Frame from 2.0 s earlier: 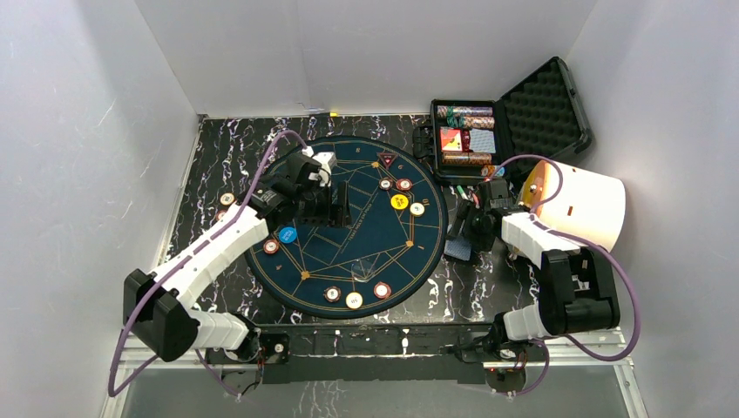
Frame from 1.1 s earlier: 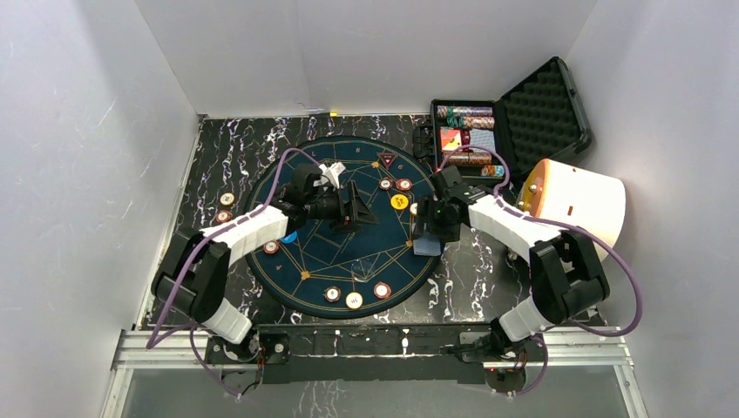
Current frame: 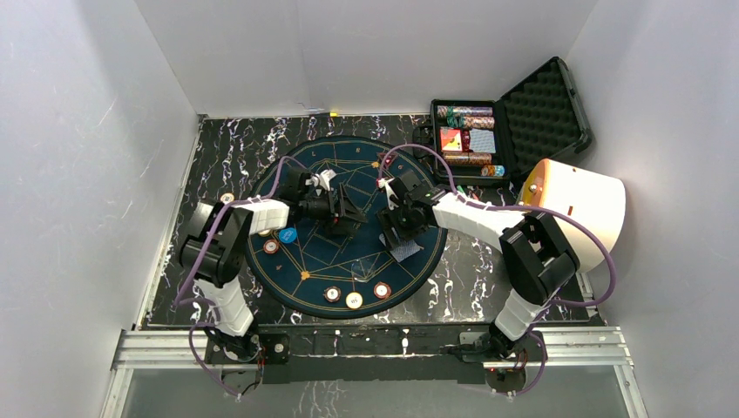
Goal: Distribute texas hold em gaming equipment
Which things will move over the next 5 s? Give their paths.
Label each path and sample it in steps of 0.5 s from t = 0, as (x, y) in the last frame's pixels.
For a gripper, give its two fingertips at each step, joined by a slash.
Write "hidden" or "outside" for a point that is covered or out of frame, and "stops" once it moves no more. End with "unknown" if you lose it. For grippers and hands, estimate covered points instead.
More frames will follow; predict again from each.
left gripper: (367, 222)/(360, 216) (381, 226)/(376, 218) (387, 229)/(382, 220) stops

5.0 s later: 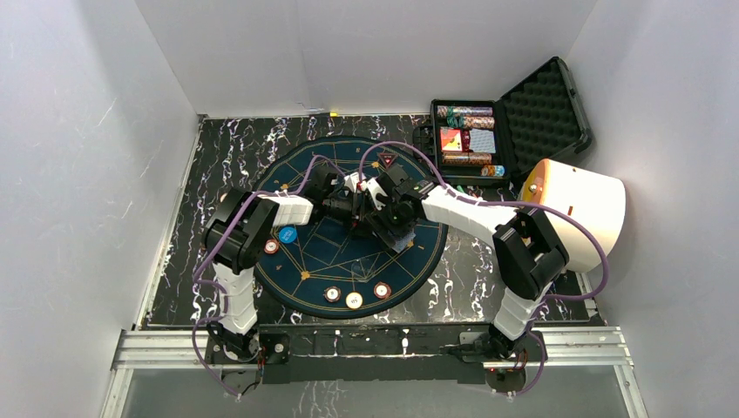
blue-backed playing card: (396, 236) (393, 232) (392, 231) (391, 230) (385, 225) (362, 211) (298, 194) (283, 189) (276, 190) (277, 192) hidden
left gripper: (383, 226)/(382, 223) (378, 222)/(378, 220) (377, 222)/(377, 219) (376, 221)/(376, 219) (370, 218)/(370, 215) (351, 209)/(351, 207) (287, 193)/(287, 190) (271, 190)/(271, 188) (262, 191)/(263, 187) (271, 192)/(277, 179) (364, 213)/(358, 204)
right gripper: (386, 241)/(408, 227) (387, 244)/(409, 230) (387, 244)/(409, 230) (387, 244)/(409, 230) (388, 246)/(410, 231) (388, 246)/(410, 231) (388, 245)/(410, 230) (387, 242)/(409, 228) (386, 243)/(408, 229) (390, 246)/(411, 231) (400, 252)/(420, 237)

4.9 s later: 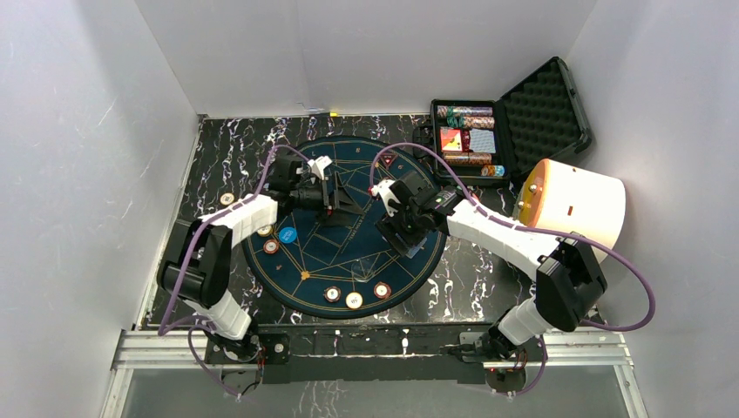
left gripper: (363, 212)/(356, 203) (377, 222)/(373, 212) (392, 231)/(389, 221) (392, 232)/(389, 225) (387, 230)/(386, 225) (386, 229)/(385, 225) (384, 228)/(384, 224) stops

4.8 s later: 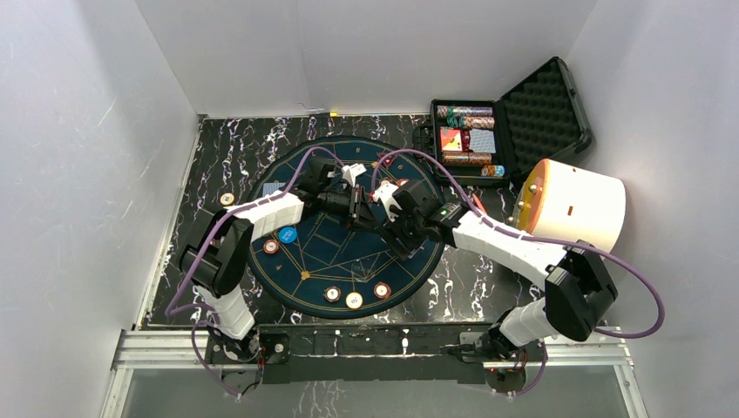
deck of blue-backed cards: (404, 242) (404, 243) (404, 244) (404, 244) (404, 244) (404, 244) (402, 243) (391, 234) (359, 198) stops
blue-backed playing card: (404, 242) (404, 243) (404, 244) (404, 244) (404, 244) (404, 244) (402, 243) (391, 234) (359, 198) stops
left gripper: (380, 226)/(380, 223) (381, 226)/(380, 222) (382, 225)/(381, 222) (388, 225)/(386, 217) (392, 229)/(391, 220) (394, 234)/(393, 226) (392, 234)/(391, 228) (381, 227)/(381, 223) (352, 203)/(352, 199) (349, 197)/(349, 193) (340, 198)/(343, 191)
right gripper: (395, 252)/(417, 238) (395, 252)/(417, 238) (396, 253)/(418, 239) (396, 253)/(418, 239) (396, 253)/(418, 239) (396, 253)/(418, 239) (394, 253)/(418, 239) (390, 247)/(414, 235) (376, 213)/(388, 210) (364, 193)/(373, 200) (362, 194)/(368, 199)

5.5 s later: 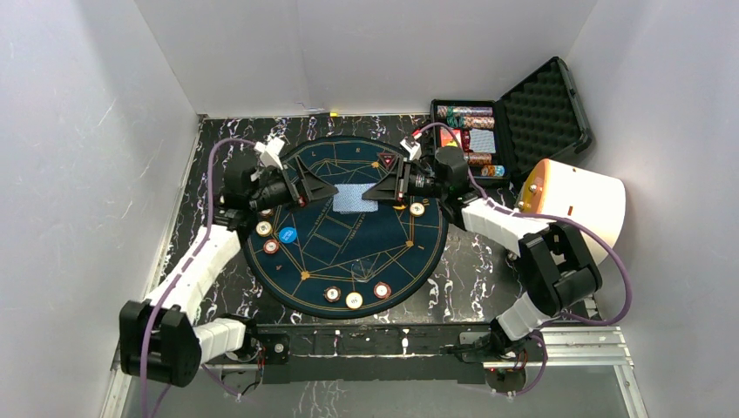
deck of blue-backed cards: (356, 197) (358, 214) (356, 221) (353, 227) (348, 231) (344, 236) (342, 237) (339, 238) stops
blue-backed playing card: (356, 197) (358, 214) (356, 221) (353, 227) (348, 231) (344, 236) (342, 237) (339, 238) stops
left gripper: (331, 200)/(338, 189) (324, 242)/(347, 227) (331, 244)/(356, 232) (334, 248)/(360, 234) (334, 251)/(360, 235) (331, 254)/(358, 238) (329, 256)/(355, 240) (327, 257)/(352, 241) stops
right gripper: (361, 195)/(364, 199) (362, 209)/(364, 213) (360, 214)/(362, 217) (357, 217)/(360, 220) (353, 219)/(356, 223) (350, 222)/(353, 226) (349, 223)/(351, 227) (346, 224)/(349, 227) (345, 223)/(348, 228) (345, 222)/(352, 230) (348, 221)/(356, 232)

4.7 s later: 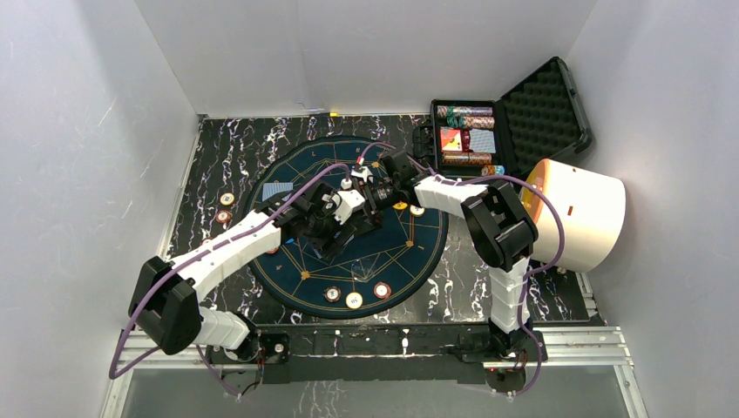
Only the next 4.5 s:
blue-backed playing card: (333, 239) (335, 239) (336, 238) (338, 236) (339, 236) (339, 236) (344, 232) (359, 227) (383, 227) (406, 228)
right gripper: (346, 221)/(354, 231) (349, 222)/(357, 233) (351, 217)/(359, 228) (356, 212)/(363, 222) (353, 218)/(359, 225) (351, 221)/(355, 226) (356, 218)/(359, 221) (366, 212)/(371, 216) (373, 212)/(382, 217) (379, 212)/(393, 218)

